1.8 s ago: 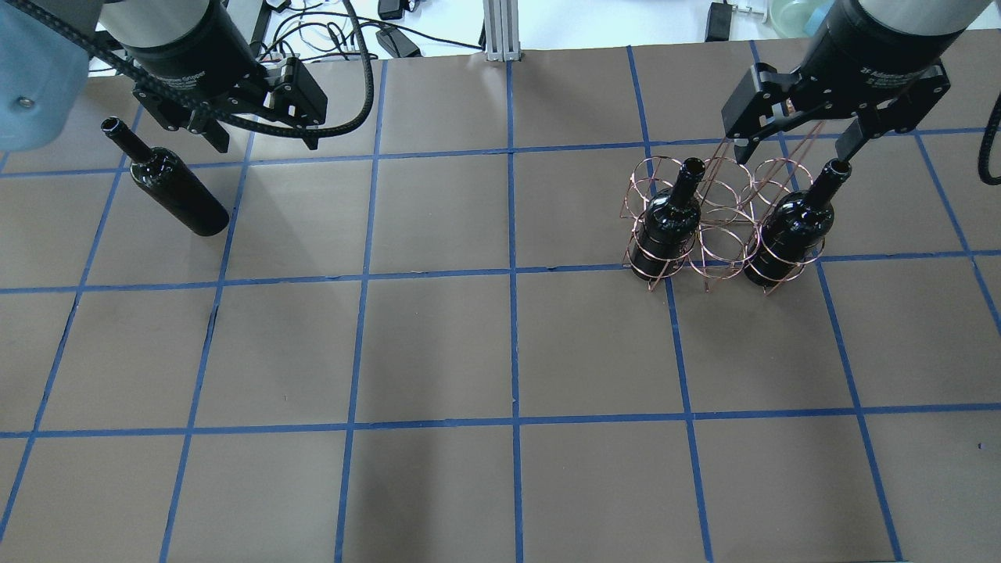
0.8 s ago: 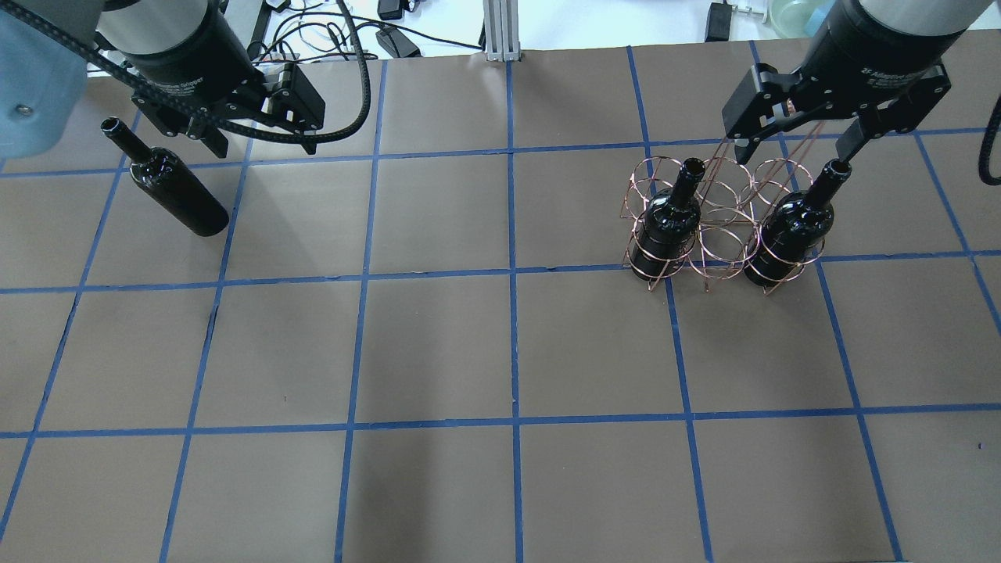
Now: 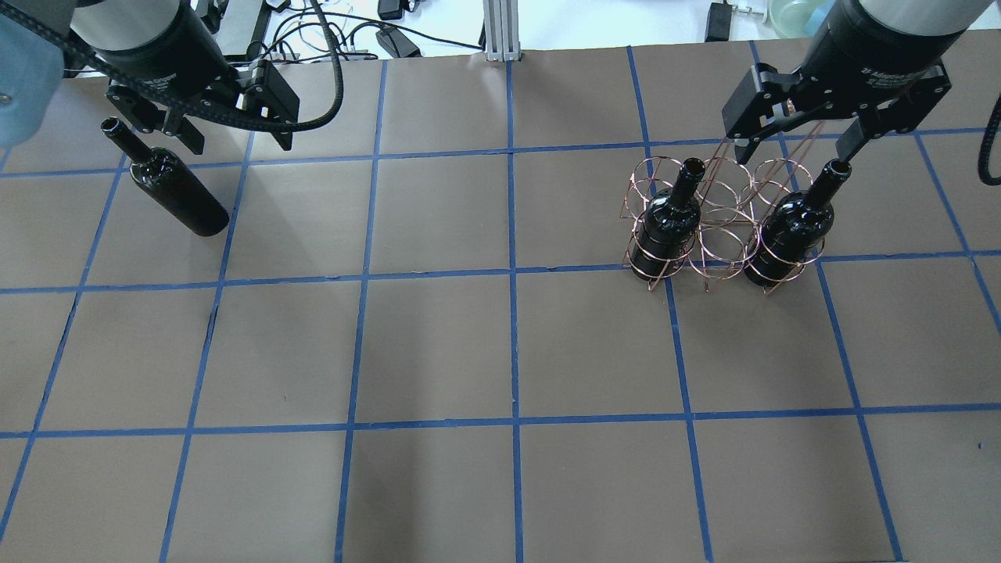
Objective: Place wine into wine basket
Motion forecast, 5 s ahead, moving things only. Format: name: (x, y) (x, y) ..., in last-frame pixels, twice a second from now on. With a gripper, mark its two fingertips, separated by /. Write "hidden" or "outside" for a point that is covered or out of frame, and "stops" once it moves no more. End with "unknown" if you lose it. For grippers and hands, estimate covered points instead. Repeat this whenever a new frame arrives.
dark wine bottle: (174, 185) (174, 185) (174, 185) (174, 185) (174, 185) (174, 185) (174, 185) (172, 183) (184, 173) (243, 169) (363, 208)
robot's left gripper: (205, 148)/(285, 144) (141, 135)/(220, 131) (59, 111)/(132, 110) (65, 110)/(128, 106) (87, 130)/(146, 125) (102, 137)/(150, 134) (114, 143)/(148, 141) (123, 146)/(142, 145) (121, 135)/(142, 134) (195, 123)/(217, 120) (330, 167)/(353, 162)

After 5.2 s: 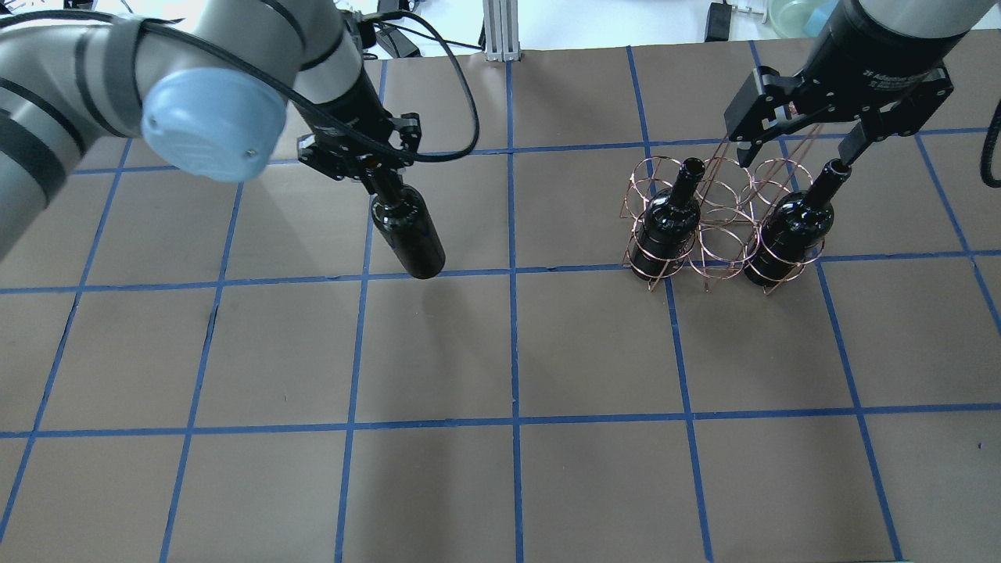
dark wine bottle: (404, 225) (465, 258) (470, 285) (476, 299) stops
robot's left gripper: (372, 188)/(395, 183) (442, 227)/(466, 224) (446, 258)/(469, 254) (449, 269)/(476, 266) (426, 265)/(491, 257) (378, 197)/(458, 183) (252, 143)/(328, 126) (201, 146)/(275, 124) (188, 163)/(260, 140) stops
robot's right gripper: (745, 160)/(840, 157) (745, 161)/(841, 158) (746, 156)/(842, 153) (747, 175)/(844, 174) (750, 180)/(847, 177) (748, 181)/(845, 178) (748, 188)/(844, 183) (714, 180)/(810, 182) (568, 196)/(652, 202) (485, 213)/(560, 221) (456, 224)/(527, 234)

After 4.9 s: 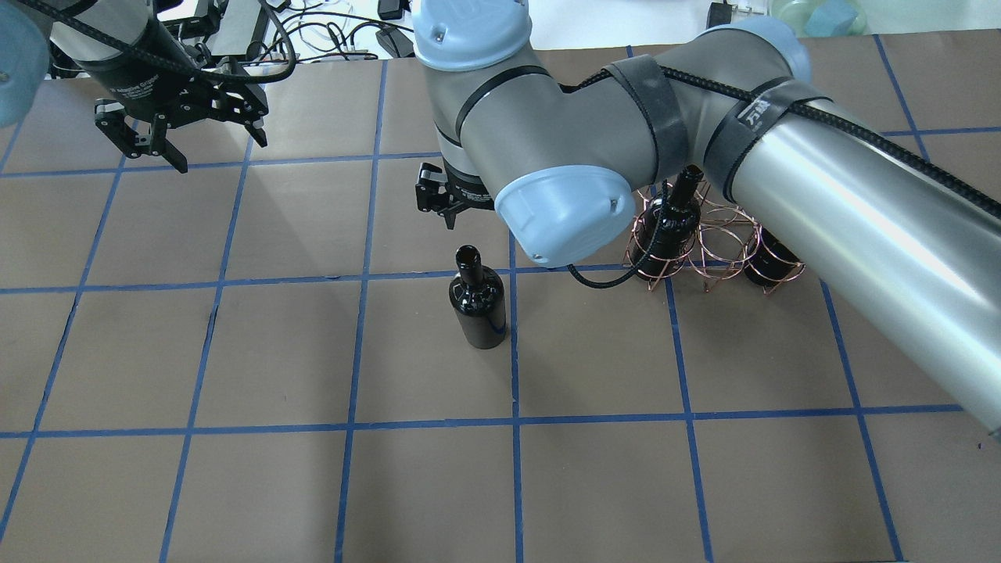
dark wine bottle: (477, 302) (477, 302) (477, 302) (477, 302) (477, 302) (478, 302) (479, 298) (601, 266) (680, 240) (737, 218) (778, 199)
robot's left gripper: (189, 167)/(261, 143) (189, 167)/(262, 143) (193, 168)/(265, 145) (193, 171)/(265, 148) (194, 171)/(266, 148) (196, 174)/(268, 151) (197, 174)/(270, 152) (201, 172)/(275, 152) (232, 182)/(310, 169) (235, 201)/(314, 191) (235, 190)/(314, 178)
robot's right gripper: (459, 224)/(530, 233) (451, 237)/(522, 245) (431, 266)/(502, 268) (435, 274)/(504, 274) (440, 272)/(506, 270) (458, 276)/(492, 275) (469, 266)/(494, 266) (590, 222)/(620, 223) (768, 199)/(802, 197) (798, 182)/(832, 179) (796, 139)/(829, 136)

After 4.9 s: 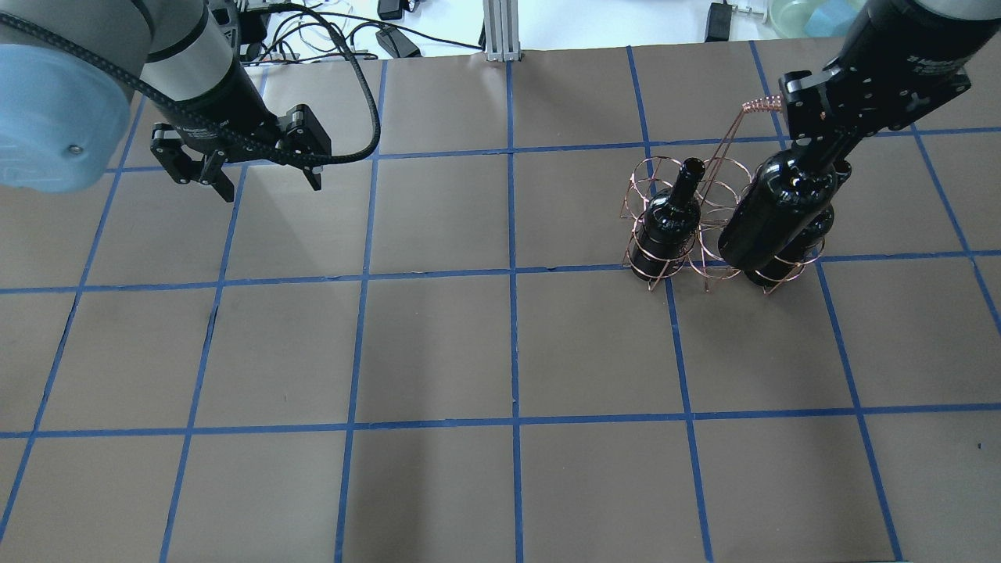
dark wine bottle: (780, 202) (771, 189) (762, 177) (759, 180) (753, 187) (749, 197) (744, 209) (738, 218) stops
robot's right gripper: (798, 148)/(831, 145) (788, 126)/(818, 123) (777, 129)/(806, 126) (771, 135)/(800, 132) (768, 140)/(796, 136) (765, 145)/(792, 142) (756, 165)/(782, 161) (747, 176)/(772, 172) (745, 180)/(770, 176) (734, 179)/(777, 172) (728, 156)/(800, 145)

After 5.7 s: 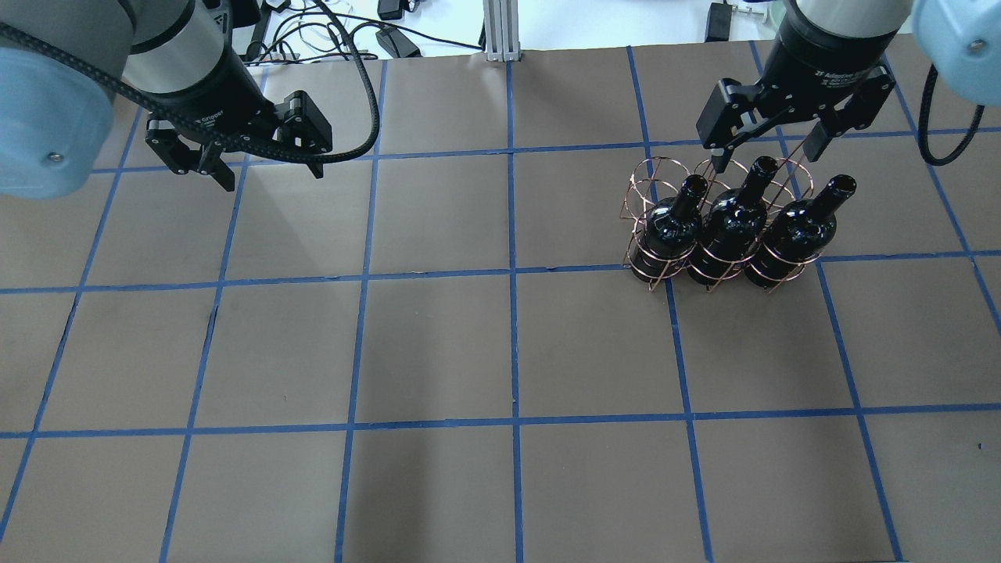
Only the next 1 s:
robot's right gripper: (724, 163)/(810, 153) (705, 183)/(794, 169) (708, 181)/(796, 160)

